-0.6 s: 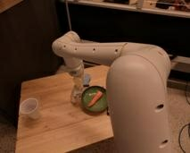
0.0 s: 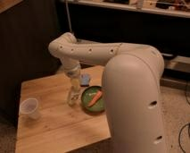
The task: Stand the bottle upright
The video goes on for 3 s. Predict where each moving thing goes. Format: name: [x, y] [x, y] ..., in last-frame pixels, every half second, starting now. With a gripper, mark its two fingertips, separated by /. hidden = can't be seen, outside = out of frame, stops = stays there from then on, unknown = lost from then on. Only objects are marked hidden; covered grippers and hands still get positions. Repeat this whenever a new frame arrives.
robot's right gripper: [77, 86]/[77, 83] [74, 86]/[75, 83] [75, 88]/[75, 81] [75, 89]/[76, 80] [74, 91]/[75, 78] [72, 91]/[75, 79] [78, 91]/[84, 77]

